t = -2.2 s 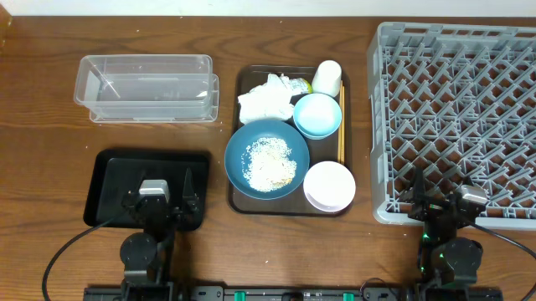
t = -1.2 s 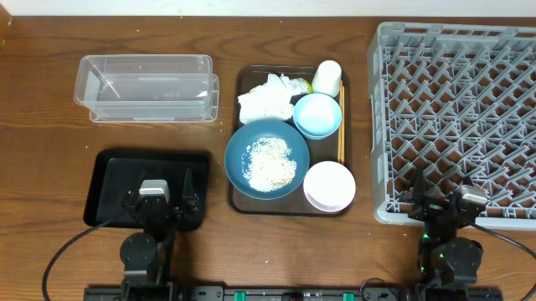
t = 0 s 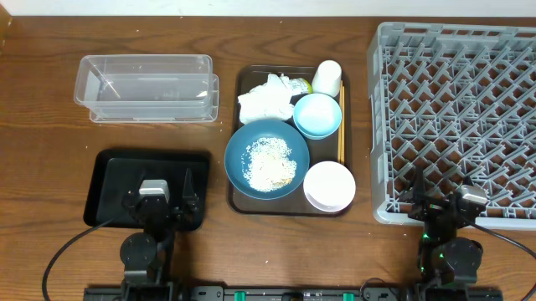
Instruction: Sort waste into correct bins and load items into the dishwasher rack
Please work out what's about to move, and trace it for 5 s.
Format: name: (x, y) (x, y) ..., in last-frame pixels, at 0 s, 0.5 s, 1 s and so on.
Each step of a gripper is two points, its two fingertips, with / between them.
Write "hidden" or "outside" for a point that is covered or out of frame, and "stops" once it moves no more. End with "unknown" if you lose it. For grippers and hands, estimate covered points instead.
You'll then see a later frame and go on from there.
robot's left gripper: (147, 164)/(191, 167) (147, 164)/(191, 167) (147, 164)/(191, 167) (162, 163)/(204, 170) (200, 167)/(230, 187) (204, 156)/(236, 164) (232, 120)/(266, 122) (271, 119)/(311, 129) (305, 126)/(345, 133) (299, 140)/(331, 140) (305, 147)/(332, 148)

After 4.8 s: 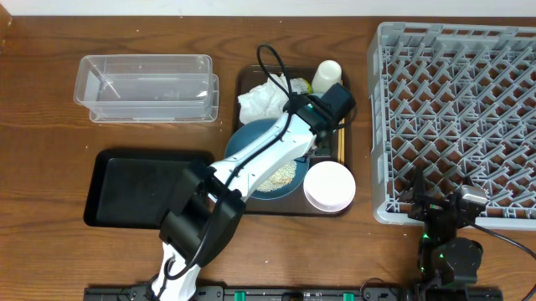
dark blue plate: (266, 159) (266, 159) (266, 159) (266, 159) (262, 161) (249, 157) (219, 153) (199, 153) (192, 160) (181, 163) (162, 163)
pile of rice: (270, 165) (270, 165) (270, 165) (269, 165) (264, 164) (253, 159) (217, 161) (190, 166) (183, 178) (176, 188) (169, 190)
robot's left gripper: (300, 142)/(328, 141) (305, 151)/(330, 152) (304, 147)/(323, 147) (307, 151)/(321, 151) (307, 158)/(309, 158) (306, 148)/(308, 148) (270, 124)/(271, 123) (223, 102)/(223, 102) (214, 126)/(215, 125) (172, 122)/(172, 121) (141, 127)/(141, 127)

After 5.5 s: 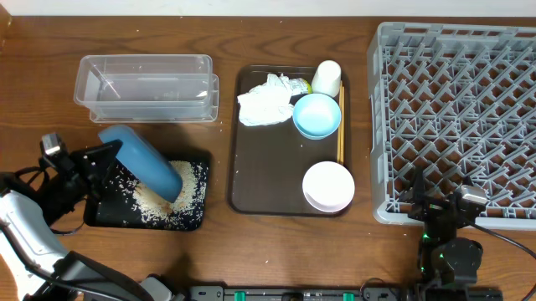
dark blue plate: (142, 163) (162, 170) (220, 151) (255, 166) (260, 162) (265, 158) stops
crumpled white napkin: (266, 101) (266, 101) (266, 101) (266, 101) (266, 101) (266, 101) (266, 101) (267, 98) (267, 91) (268, 84) (239, 64)
robot's left gripper: (113, 135)/(112, 134) (131, 140)/(131, 139) (217, 142)/(217, 143) (295, 157)/(296, 158) (309, 157)/(310, 157) (303, 157)/(322, 163) (267, 92)/(296, 95) (269, 60)/(296, 68) (265, 77)/(286, 83) (273, 76)/(274, 76) (254, 35)/(255, 35)

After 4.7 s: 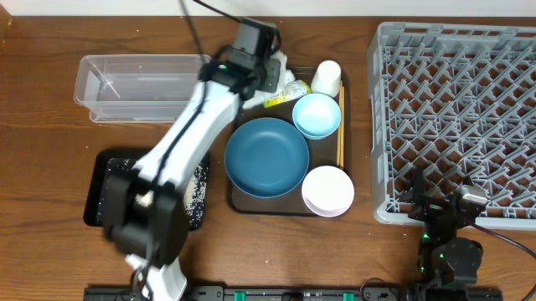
crumpled white napkin: (268, 81) (220, 52) (182, 59) (177, 72) (177, 74) (179, 77) (181, 82) (181, 86) (181, 90) (182, 94) (182, 94)
yellow-green snack wrapper: (285, 93) (285, 93) (285, 93) (285, 93) (285, 93) (285, 93) (285, 93) (285, 93) (285, 93) (285, 93) (278, 78)
robot's left gripper: (270, 53)/(271, 53) (220, 20)/(221, 20) (155, 13)/(159, 13) (143, 35)/(147, 35) (140, 24)/(159, 20) (161, 20)/(183, 16) (168, 41)/(184, 39) (163, 56)/(178, 53) (210, 54)/(225, 55) (269, 64)/(288, 72) (267, 77)/(284, 86)

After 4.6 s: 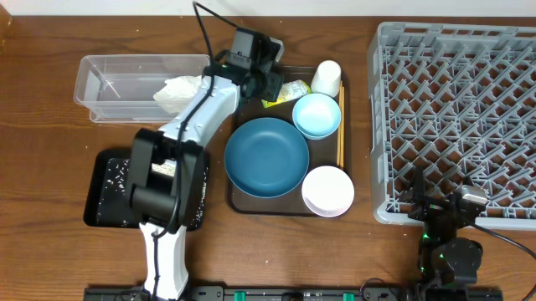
yellow-green snack wrapper: (285, 93) (276, 74) (268, 55) (234, 22) hidden (147, 89) stops
robot's left gripper: (270, 66)/(288, 75) (267, 80)/(284, 89) (278, 85)/(279, 85) (242, 31)/(243, 31) (147, 61)/(148, 58) (140, 66)/(142, 41) (116, 61)/(124, 27) (26, 132)/(25, 86) (27, 145)/(27, 96) stops
robot's right gripper: (420, 166)/(463, 177) (419, 166)/(463, 177) (420, 166)/(463, 177) (420, 166)/(463, 177) (420, 166)/(463, 177) (420, 166)/(463, 177) (420, 166)/(463, 177) (424, 162)/(469, 173) (452, 165)/(492, 162) (402, 80)/(448, 67) (268, 91)/(303, 66)

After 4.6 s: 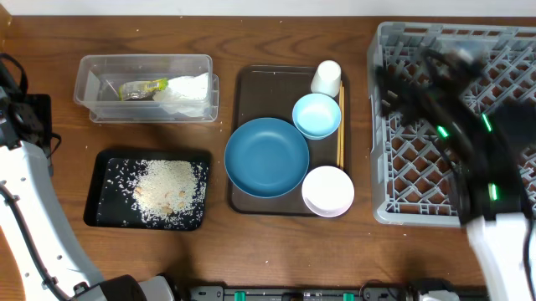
light blue bowl: (317, 115) (317, 115) (317, 115) (317, 115) (317, 115) (320, 111) (392, 66) (467, 71) (509, 89) (510, 103) (514, 114)
robot's right gripper: (368, 67)/(409, 50) (266, 97)/(300, 71) (264, 96)/(301, 78) (274, 93)/(307, 95) (286, 113)/(312, 119) (300, 110)/(300, 110) (354, 44)/(354, 44) (493, 48)/(493, 48) (524, 73)/(524, 73) (529, 94)/(529, 94) outside

